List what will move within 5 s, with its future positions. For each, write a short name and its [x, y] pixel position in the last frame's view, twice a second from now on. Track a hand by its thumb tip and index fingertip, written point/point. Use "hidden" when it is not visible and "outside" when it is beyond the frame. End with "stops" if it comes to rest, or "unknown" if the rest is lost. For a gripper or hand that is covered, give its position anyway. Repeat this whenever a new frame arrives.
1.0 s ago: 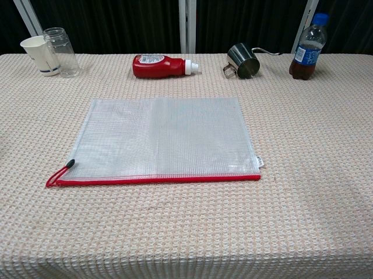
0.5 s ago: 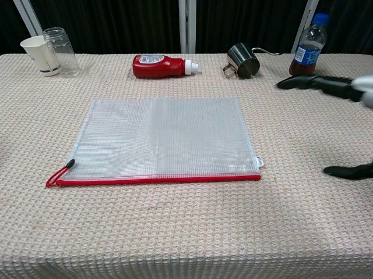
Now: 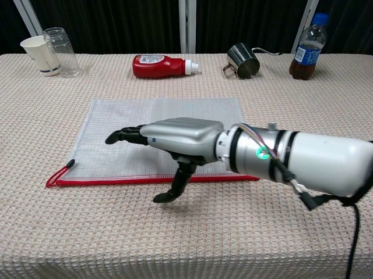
translucent mesh pouch with red zipper: [163, 139] [171, 124] [174, 117] [173, 118] [171, 120] [171, 120] [171, 120] [171, 120] [171, 120] [171, 119] [171, 116]
right robot hand: [154, 200]/[107, 142] [141, 165]/[106, 116] [103, 147]/[76, 119] [82, 159]/[57, 133] [75, 194]/[37, 167] [77, 181]/[42, 158] [74, 186]/[58, 177] [69, 181]/[60, 177] [62, 174]/[59, 173] [72, 126]/[68, 124] [74, 102]/[69, 101]

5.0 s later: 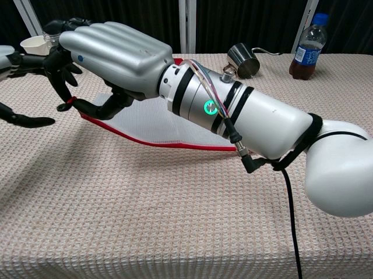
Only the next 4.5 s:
translucent mesh pouch with red zipper: [171, 116] [172, 114] [173, 113] [173, 113] [170, 109] [163, 106] [156, 102] [161, 108] [162, 126] [163, 127]
left robot hand: [54, 121]/[76, 85] [98, 135]/[116, 106] [107, 121]/[110, 112] [108, 120]/[114, 109] [100, 104]/[100, 93] [90, 93]/[90, 82] [75, 94]/[75, 83] [73, 108]/[73, 95] [73, 131]/[76, 101] outside
right robot hand: [74, 102]/[69, 101] [74, 87]/[68, 83] [75, 83]/[68, 79] [91, 95]/[85, 92] [118, 102]/[113, 101] [153, 106]/[148, 105] [240, 115]/[233, 113] [312, 130]/[299, 116] [331, 147]/[294, 87] outside

